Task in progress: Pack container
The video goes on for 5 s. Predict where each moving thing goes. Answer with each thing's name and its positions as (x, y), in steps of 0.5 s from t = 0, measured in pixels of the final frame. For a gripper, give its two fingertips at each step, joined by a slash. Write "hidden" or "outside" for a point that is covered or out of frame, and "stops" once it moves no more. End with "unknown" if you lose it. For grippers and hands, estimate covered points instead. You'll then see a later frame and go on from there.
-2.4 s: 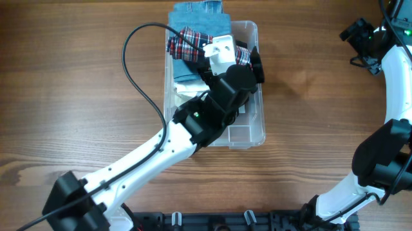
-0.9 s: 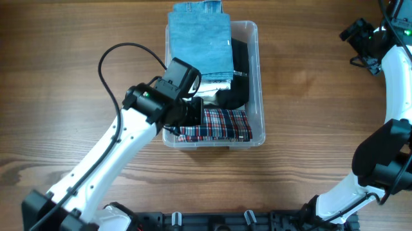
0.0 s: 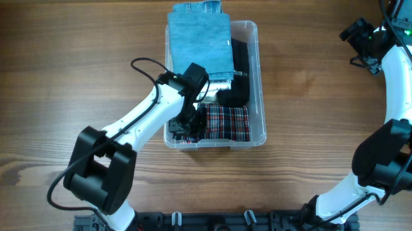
robot's left gripper: (195, 135)/(197, 135) (209, 105)/(209, 105) (228, 130)/(230, 130) (227, 139)/(233, 140) (224, 133)/(237, 136) (200, 64)/(232, 64) (175, 49)/(206, 43) (170, 51)/(199, 44) (174, 56)/(203, 48) (186, 54)/(197, 51) (194, 49)/(195, 48)

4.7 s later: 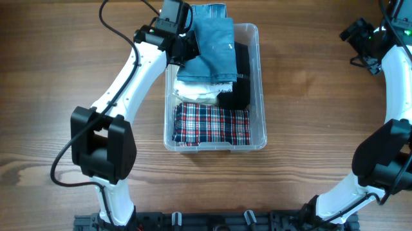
folded blue jeans: (206, 44) (208, 47) (211, 90) (212, 112) stops
robot's left gripper: (191, 53)/(193, 52) (197, 49)/(199, 48) (192, 88)/(194, 89) (211, 110)/(212, 112) (198, 96)/(199, 98) (204, 105)/(205, 108) (206, 102)/(210, 115) (214, 72)/(224, 104) (205, 83)/(219, 88) (203, 80)/(217, 81) (193, 83)/(193, 83)

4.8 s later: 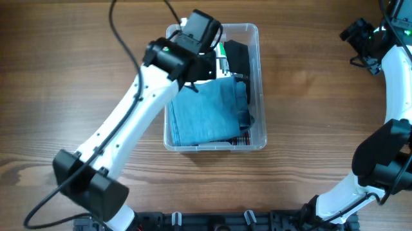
robot's left gripper: (199, 69)/(203, 69) (193, 93)/(193, 93) (193, 91)/(193, 91) (183, 93)/(184, 93) (183, 98)/(183, 98) (218, 93)/(218, 93) (228, 98)/(228, 98) (202, 90)/(230, 91) (136, 85)/(177, 78) (122, 105)/(165, 98) (147, 81)/(186, 91)

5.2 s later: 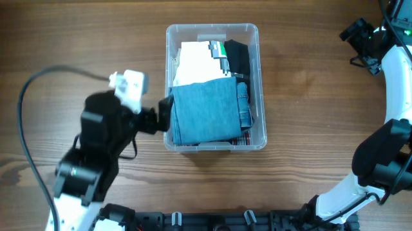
robot's left gripper: (138, 91)/(172, 99) (122, 107)/(157, 117) (117, 113)/(153, 123) (115, 120)/(149, 125) stops
robot's right gripper: (346, 34)/(368, 58) (346, 34)/(368, 58) (346, 34)/(368, 58) (346, 34)/(368, 58) (346, 34)/(368, 58) (345, 30)/(367, 54) (328, 27)/(360, 48) (311, 102)/(344, 105) (297, 114)/(332, 111) (289, 119)/(323, 116) (289, 119)/(323, 116)

